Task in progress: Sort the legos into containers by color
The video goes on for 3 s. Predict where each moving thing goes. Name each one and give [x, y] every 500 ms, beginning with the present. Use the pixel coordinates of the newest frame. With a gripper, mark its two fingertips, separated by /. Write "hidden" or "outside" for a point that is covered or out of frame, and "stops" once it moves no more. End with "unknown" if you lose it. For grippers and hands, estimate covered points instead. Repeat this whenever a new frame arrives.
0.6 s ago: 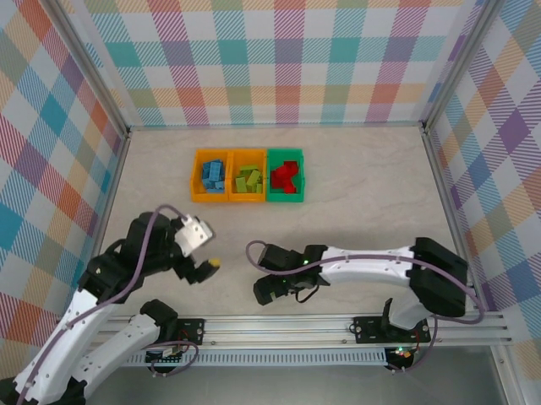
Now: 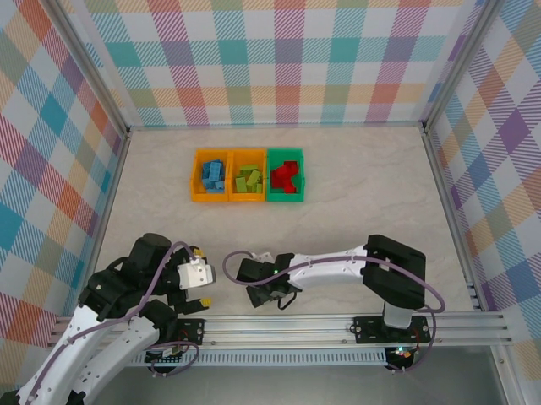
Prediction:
robot's left gripper: [205, 260]/[210, 296] [213, 254]/[219, 291] [211, 222]/[233, 243] [182, 228]/[205, 220] [171, 218]/[203, 213] [167, 214]/[198, 212] [171, 204]/[199, 201]
robot's right gripper: [258, 296]/[279, 285] [265, 266]/[280, 261] [254, 181]/[269, 178] [238, 160]/[261, 151] [295, 170]/[326, 161] [366, 211]/[397, 212] [363, 197]/[391, 199]

